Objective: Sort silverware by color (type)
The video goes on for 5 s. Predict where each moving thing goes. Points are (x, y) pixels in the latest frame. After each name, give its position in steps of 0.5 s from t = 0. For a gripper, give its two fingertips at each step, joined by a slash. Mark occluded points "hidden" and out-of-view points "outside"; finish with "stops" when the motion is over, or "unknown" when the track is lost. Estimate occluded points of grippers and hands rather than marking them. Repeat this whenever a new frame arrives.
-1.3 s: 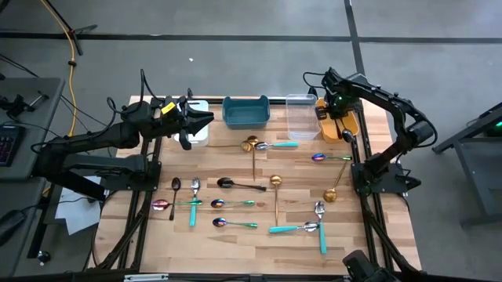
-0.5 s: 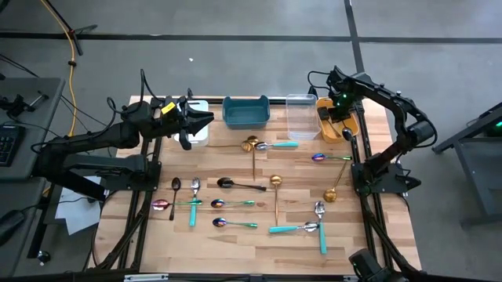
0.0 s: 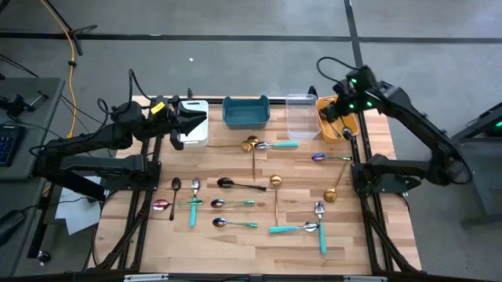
large black spoon: (239, 185) (239, 185) (239, 185) (239, 185) (239, 185) (239, 185) (239, 185) (235, 179) (235, 159) (238, 133) (242, 112)
robot's left gripper: (207, 113)/(207, 116) (207, 114)/(207, 117) (207, 114)/(207, 117) (229, 142)/(229, 144) (240, 168)/(240, 173) (238, 177)/(238, 186) (238, 180)/(238, 189) (234, 181)/(234, 182) (229, 147)/(229, 147) (226, 123)/(226, 123) (241, 114)/(242, 115)
robot's right gripper: (321, 112)/(323, 111) (304, 112)/(304, 110) (291, 118)/(292, 113) (291, 118)/(292, 113) (292, 119)/(293, 114) (292, 119)/(293, 114) (292, 119)/(293, 114) (292, 119)/(293, 114) (292, 119)/(293, 114) (278, 121)/(279, 117) (252, 111)/(254, 109)

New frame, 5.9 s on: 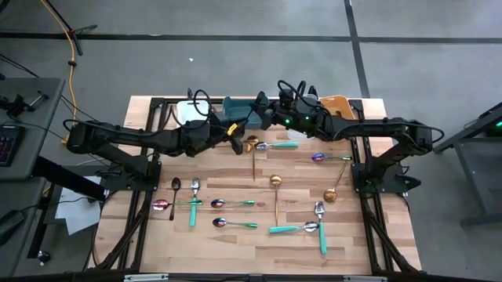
large black spoon: (247, 117) (301, 120) (334, 119) (335, 116) (339, 120) (340, 122) (337, 123) (332, 123) stops
robot's left gripper: (246, 118)/(248, 121) (215, 109)/(219, 114) (203, 111)/(205, 116) stops
robot's right gripper: (251, 104)/(251, 104) (303, 106)/(303, 106) (331, 109)/(331, 109) (334, 96)/(334, 96) (335, 106)/(335, 106) (336, 111)/(338, 110) (334, 106)/(337, 104) (328, 104)/(335, 101) (307, 106)/(310, 102) (299, 121)/(300, 116) (297, 124)/(298, 119)

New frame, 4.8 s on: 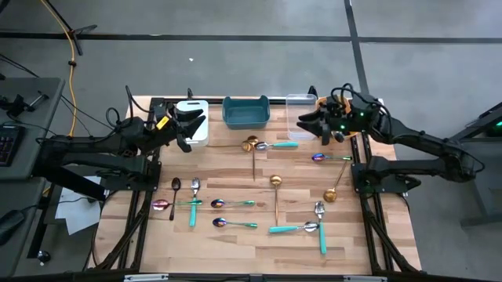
robot's left gripper: (203, 111)/(206, 116) (204, 111)/(206, 117) (203, 111)/(206, 116) (203, 110)/(205, 115) (195, 98)/(199, 102) (207, 106)/(210, 111) (227, 147)/(226, 154) (228, 143)/(227, 150) (229, 144)/(227, 151) (230, 151)/(228, 159) (229, 154)/(227, 162)
robot's right gripper: (297, 124)/(298, 119) (297, 127)/(298, 122) (297, 126)/(299, 121) (298, 127)/(299, 121) (302, 133)/(303, 128) (302, 129)/(303, 122) (284, 131)/(285, 124) (274, 137)/(275, 131) (274, 136)/(276, 129) (274, 140)/(275, 133) (275, 145)/(274, 138)

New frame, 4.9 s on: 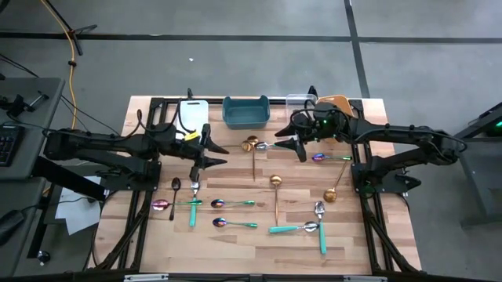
small black spoon: (174, 196) (174, 196) (174, 196) (174, 196) (174, 196) (174, 196) (174, 196) (174, 196) (175, 197) (178, 191) (184, 175)
robot's left gripper: (229, 154)/(228, 161) (228, 155)/(226, 163) (228, 142)/(229, 150) (227, 152)/(227, 160) (196, 163)/(200, 167) (173, 185)/(178, 189) (170, 190)/(176, 193) (172, 193)/(177, 195) (176, 194)/(176, 194) (182, 182)/(182, 182) (187, 171)/(187, 171)

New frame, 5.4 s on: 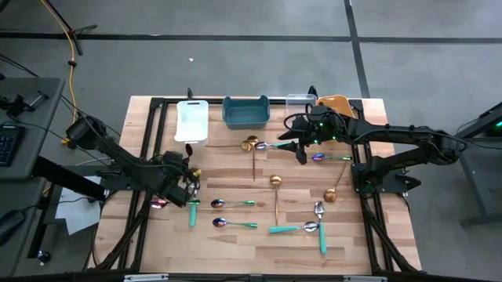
small black spoon: (188, 162) (217, 147) (225, 138) (231, 138) (237, 137) (243, 137) (245, 138) (250, 137) (259, 133) (281, 130) (299, 126)
robot's left gripper: (188, 158)/(188, 158) (217, 148)/(217, 148) (227, 140)/(227, 140) (230, 139)/(230, 139) (240, 137)/(240, 137) (246, 138)/(246, 138) (246, 138)/(246, 139) (245, 134)/(245, 139) (223, 135)/(223, 141) (217, 135)/(217, 141) (217, 135)/(217, 141)
robot's right gripper: (278, 147)/(278, 140) (277, 147)/(278, 139) (275, 144)/(275, 137) (257, 150)/(256, 142) (242, 148)/(243, 140) (240, 148)/(241, 141) (240, 146)/(240, 145) (243, 143)/(243, 143) (258, 138)/(258, 138) (281, 133)/(281, 133) (296, 132)/(296, 132)

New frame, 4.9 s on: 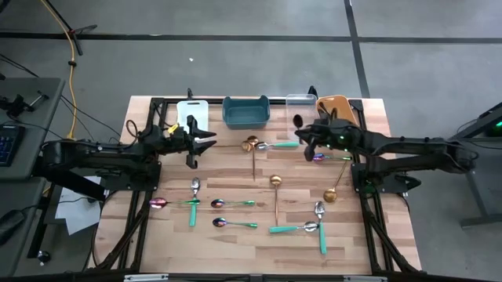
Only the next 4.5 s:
small black spoon: (299, 127) (301, 124) (304, 122) (306, 120) (306, 118) (315, 106) (325, 106) (328, 114) (328, 118) (329, 120)
robot's right gripper: (294, 133)/(294, 133) (297, 130)/(297, 130) (298, 129)/(298, 129) (300, 125)/(300, 125) (301, 123)/(301, 123) (309, 108)/(309, 108) (334, 109)/(334, 109) (339, 115)/(339, 115) (339, 121)/(341, 119) (313, 120)/(315, 116)

